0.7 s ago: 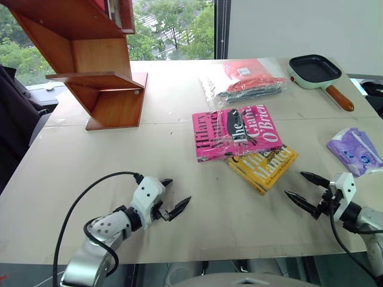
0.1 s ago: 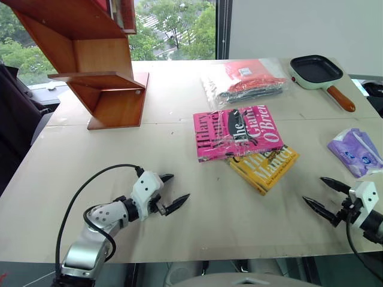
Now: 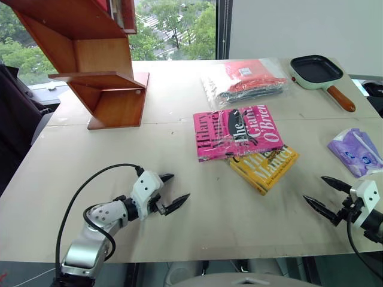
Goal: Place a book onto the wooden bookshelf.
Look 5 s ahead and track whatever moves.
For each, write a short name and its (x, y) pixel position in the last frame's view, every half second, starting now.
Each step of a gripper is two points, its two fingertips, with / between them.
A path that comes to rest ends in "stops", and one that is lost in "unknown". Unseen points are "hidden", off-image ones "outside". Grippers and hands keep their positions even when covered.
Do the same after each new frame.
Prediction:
pink book: (235, 131) (230, 130) (227, 130) (224, 129) (219, 127) (211, 124) (209, 126) (211, 128) (217, 128) (222, 128) (225, 126)
left gripper: (175, 175)/(190, 194) (154, 150)/(170, 172) (140, 131)/(158, 155) (135, 136)/(156, 158) (135, 138)/(158, 158) (143, 137)/(164, 158) (149, 141)/(167, 161) (156, 147)/(173, 163) (184, 132)/(188, 146) (198, 121)/(197, 135) (203, 114)/(202, 127)
right gripper: (321, 176)/(303, 196) (290, 123)/(282, 133) (260, 92)/(258, 94) (247, 101)/(246, 103) (244, 108)/(242, 110) (251, 111)/(250, 113) (253, 117)/(252, 120) (253, 123)/(254, 127) (283, 149)/(275, 169) (298, 159)/(284, 186) (302, 160)/(286, 187)

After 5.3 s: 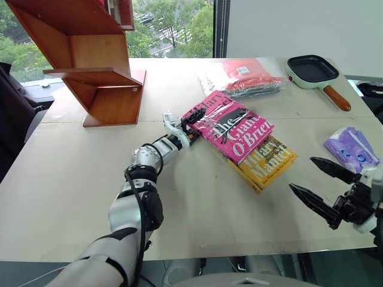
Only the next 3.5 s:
pink book: (226, 126) (232, 124) (236, 66) (102, 9) (93, 34) (96, 48) (102, 54) (104, 57)
left gripper: (206, 109)/(205, 122) (209, 114)/(208, 121) (211, 45)/(209, 54) (102, 3)/(105, 15) (87, 29)/(88, 41) (93, 44)/(94, 56) (92, 44)/(95, 61) (78, 37)/(87, 63)
right gripper: (309, 158)/(289, 184) (324, 161)/(300, 190) (328, 142)/(306, 170) (316, 106)/(303, 135) (302, 94)/(290, 123) (306, 83)/(302, 111) (309, 88)/(306, 115) (311, 97)/(306, 124)

